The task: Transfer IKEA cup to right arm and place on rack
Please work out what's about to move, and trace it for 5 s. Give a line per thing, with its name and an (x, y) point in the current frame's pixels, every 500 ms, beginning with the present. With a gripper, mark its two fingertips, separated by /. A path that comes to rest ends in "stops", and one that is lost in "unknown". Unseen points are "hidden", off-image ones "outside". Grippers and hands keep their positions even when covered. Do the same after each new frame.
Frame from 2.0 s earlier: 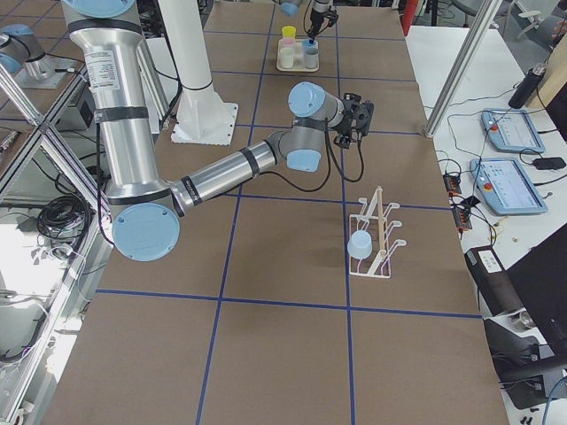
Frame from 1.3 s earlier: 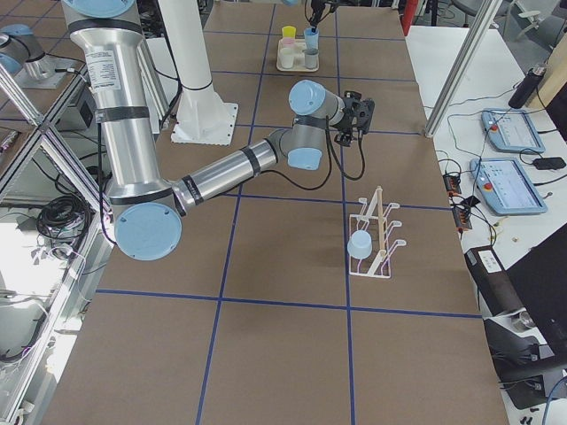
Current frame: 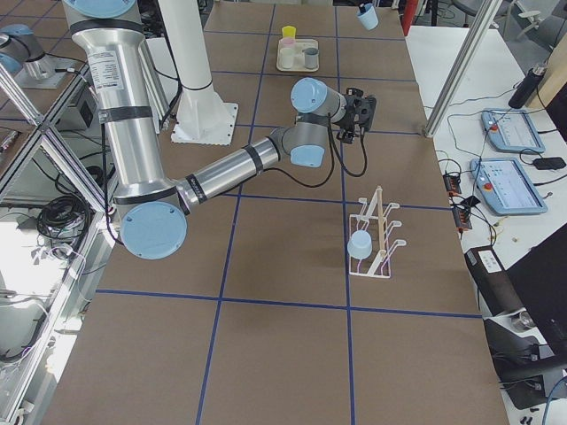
light blue cup: (368, 18) (358, 32) (351, 34) (345, 33) (342, 37) (339, 42) (336, 47) (334, 50) (331, 53) stops
robot's left gripper: (362, 15)/(362, 15) (350, 33)/(350, 33) (342, 35)/(342, 35) (338, 38)/(338, 37) (329, 47)/(329, 47) (326, 50)/(326, 50) (323, 53)/(324, 52) (318, 57)/(319, 56) stops
robot's right gripper: (363, 106)/(357, 134) (363, 86)/(357, 114) (354, 58)/(348, 85) (342, 47)/(336, 73) (339, 44)/(334, 69) stops

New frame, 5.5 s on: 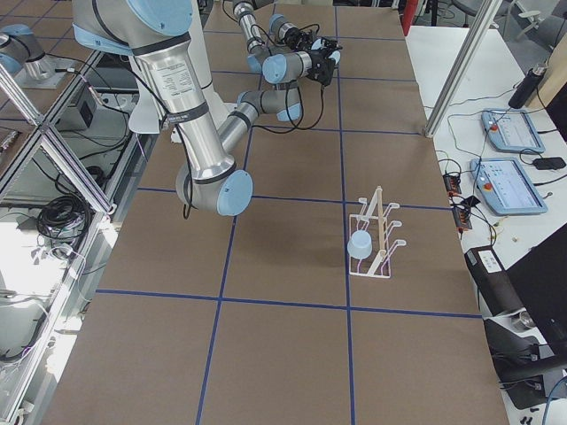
light blue cup: (329, 54) (341, 56) (353, 57) (372, 96) (394, 153) (403, 181) (411, 207) (418, 232) (414, 235) (409, 238) (405, 241)
robot's left gripper: (315, 59)/(316, 57) (309, 66)/(320, 48) (310, 65)/(322, 44) (317, 61)/(327, 39) (322, 47)/(330, 28) (321, 40)/(328, 23) stops
robot's right gripper: (341, 47)/(336, 65) (343, 49)/(339, 66) (367, 51)/(363, 69) (404, 77)/(400, 97) (412, 140)/(412, 160) (413, 200)/(417, 219) (429, 221)/(433, 240) (435, 221)/(439, 239) (428, 224)/(431, 241) (423, 231)/(425, 247) (420, 229)/(423, 248)

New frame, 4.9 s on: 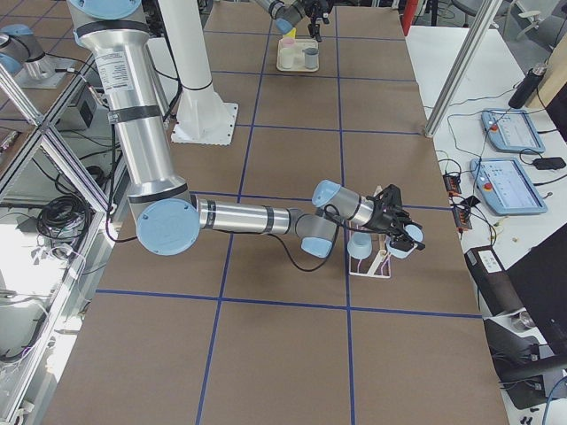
robot's left gripper: (320, 41)/(326, 25) (320, 41)/(326, 25) (325, 37)/(330, 23) (331, 20)/(332, 11) (335, 16)/(335, 12) (345, 8)/(342, 13) (332, 16)/(326, 25) (321, 34)/(313, 41) (315, 43)/(307, 50) (314, 48)/(308, 52) (314, 50)/(310, 54)
robot's right gripper: (420, 230)/(423, 247) (416, 224)/(421, 247) (424, 208)/(433, 234) (418, 178)/(426, 205) (402, 142)/(405, 170) (388, 122)/(388, 152) (384, 118)/(382, 147) (380, 113)/(378, 142) (378, 111)/(377, 140) stops

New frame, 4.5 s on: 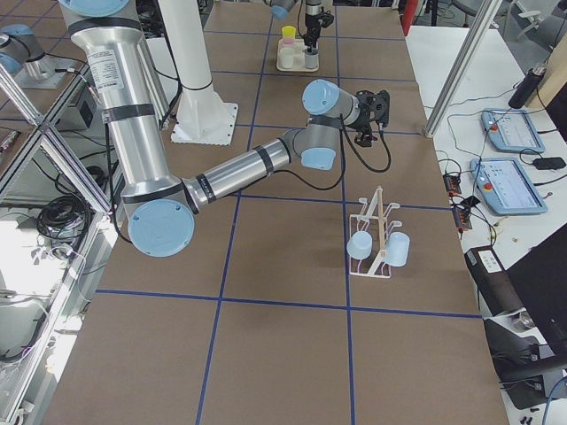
grey cup: (311, 58) (311, 58) (315, 52) (319, 45) (324, 38) (357, 27) (358, 27) (358, 27) (357, 28) (354, 33) (351, 37)
robot's left gripper: (314, 48)/(308, 52) (314, 50)/(310, 54) (314, 52)/(312, 54) (316, 43)/(316, 43) (336, 26)/(336, 26) (355, 23)/(355, 23) (354, 32)/(355, 32) (351, 33)/(351, 33) (353, 30)/(353, 30) (346, 37)/(347, 36) (343, 47)/(343, 46)
robot's right gripper: (376, 110)/(375, 138) (376, 109)/(374, 138) (376, 105)/(375, 134) (376, 104)/(375, 132) (373, 102)/(372, 131) (369, 101)/(367, 129) (369, 84)/(365, 112) (365, 53)/(358, 81) (351, 36)/(344, 62) stops

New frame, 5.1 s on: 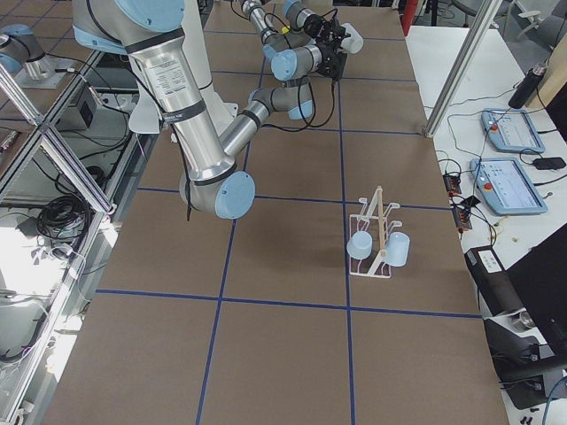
grey cup: (350, 38) (347, 42) (344, 45) (342, 47) (341, 48) (340, 49) (339, 50) (339, 50) (343, 50) (348, 50) (363, 61)
robot's left gripper: (341, 48)/(342, 47) (337, 51)/(338, 50) (334, 53)/(335, 52) (332, 55)/(332, 54) (331, 56)/(331, 55) (330, 57)/(330, 56) (329, 57)/(329, 57) (328, 58)/(329, 57) (323, 62)/(331, 47) (320, 63)/(331, 40) (320, 61)/(330, 37)
robot's right gripper: (349, 36)/(342, 61) (349, 37)/(342, 62) (348, 38)/(341, 63) (348, 38)/(341, 63) (348, 38)/(341, 63) (348, 39)/(342, 63) (348, 39)/(342, 63) (348, 39)/(343, 61) (349, 41)/(344, 59) (355, 40)/(350, 58) (375, 52)/(370, 72)

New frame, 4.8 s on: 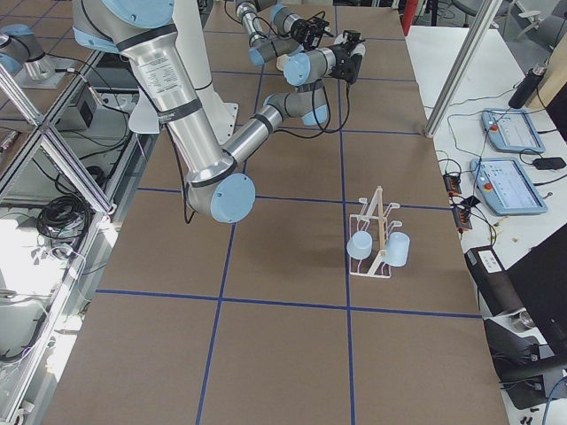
grey cup: (352, 50) (368, 85) (367, 130) (367, 175) (366, 200) (363, 204) (362, 208) (362, 212) (363, 215) (363, 218) (362, 222)
robot's right gripper: (366, 42)/(361, 62) (383, 75)/(379, 96) (385, 137)/(384, 159) (382, 182)/(382, 203) (373, 192)/(373, 210) (368, 198)/(369, 214) (373, 198)/(374, 213) (375, 202)/(376, 217) (375, 205)/(376, 220) (375, 209)/(376, 223) (373, 207)/(375, 228)

